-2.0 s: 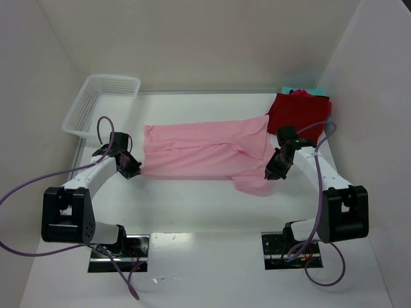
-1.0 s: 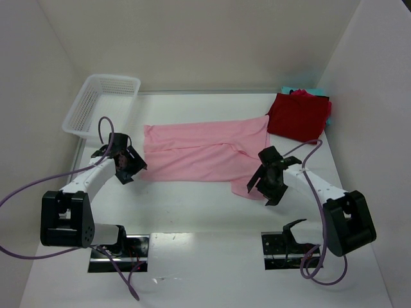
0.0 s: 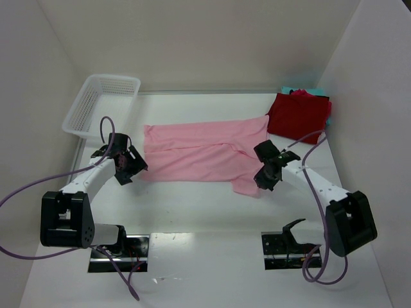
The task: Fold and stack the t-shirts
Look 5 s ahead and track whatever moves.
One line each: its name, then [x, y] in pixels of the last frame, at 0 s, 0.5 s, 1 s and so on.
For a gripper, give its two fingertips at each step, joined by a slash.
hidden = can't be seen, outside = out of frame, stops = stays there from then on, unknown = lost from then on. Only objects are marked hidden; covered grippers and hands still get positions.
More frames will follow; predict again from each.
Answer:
robot's left gripper: [132, 180]/[146, 169] [131, 180]/[146, 169] [135, 181]/[150, 172] [141, 181]/[148, 178] [143, 181]/[143, 181] [140, 159]/[140, 159] [135, 157]/[135, 157] [143, 157]/[143, 157] [137, 174]/[151, 166] [140, 192]/[156, 182] [142, 189]/[153, 181]
robot's right gripper: [260, 186]/[260, 186] [261, 190]/[261, 190] [261, 189]/[261, 189] [261, 189]/[261, 189] [261, 188]/[261, 188] [260, 182]/[260, 182] [267, 163]/[267, 163] [263, 153]/[263, 153] [264, 158]/[264, 158] stops

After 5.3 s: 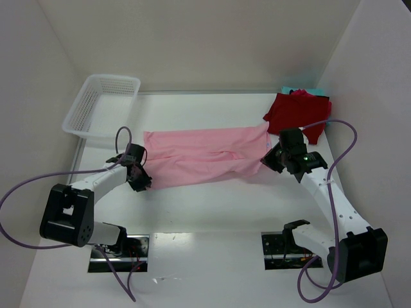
robot's left gripper: [146, 188]/[149, 186] [148, 183]/[148, 183] [145, 168]/[145, 168] [142, 172]/[142, 172] [148, 172]/[148, 172] [142, 169]/[142, 169] [142, 163]/[142, 163] [141, 161]/[141, 161] [138, 162]/[142, 159] [137, 144]/[152, 133] [168, 149]/[185, 149]
robot's right gripper: [263, 160]/[263, 160] [263, 160]/[263, 160] [264, 160]/[264, 160] [266, 162]/[266, 162] [264, 153]/[264, 153] [259, 134]/[259, 134] [254, 132]/[254, 132] [253, 134]/[253, 134] [248, 129]/[256, 135] [245, 127]/[254, 133] [240, 145]/[243, 147]

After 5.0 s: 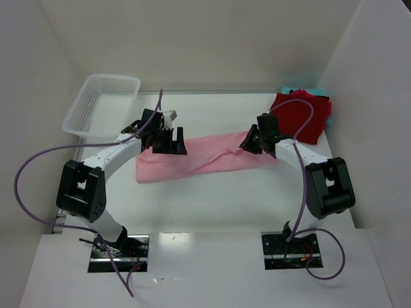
robot's left gripper: [170, 152]/[186, 153] [168, 158]/[185, 160] [165, 162]/[182, 163] [164, 162]/[181, 163] [163, 161]/[180, 163] [157, 159]/[175, 160] [153, 163]/[172, 162] stops
robot's right gripper: [240, 146]/[243, 148] [238, 152]/[241, 154] [234, 140]/[236, 141] [231, 130]/[233, 131] [229, 128]/[236, 132] [221, 134]/[229, 137] [223, 140]/[231, 143] [225, 141]/[234, 143] [227, 141]/[234, 143] [226, 138]/[226, 138] [216, 138]/[220, 139]

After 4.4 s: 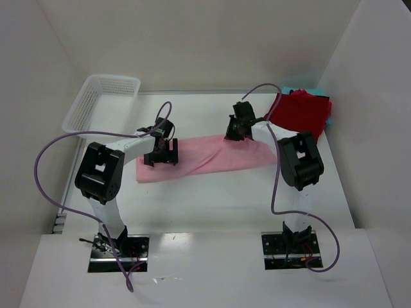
robot's left gripper: [154, 165]/[174, 164] [154, 165]/[174, 164] [154, 165]/[174, 164] [154, 165]/[173, 164] [154, 165]/[173, 164] [153, 165]/[173, 163] [152, 164]/[171, 163] [144, 160]/[164, 158] [135, 165]/[155, 160] [143, 163]/[149, 161] [143, 163]/[146, 162]
robot's right gripper: [226, 138]/[226, 138] [215, 138]/[220, 140] [237, 118]/[248, 122] [252, 148]/[254, 149] [256, 157]/[256, 157] [267, 161]/[267, 161] [268, 161]/[268, 161] [264, 150]/[265, 150] [261, 149]/[263, 150] [261, 149]/[263, 150] [259, 152]/[259, 153]

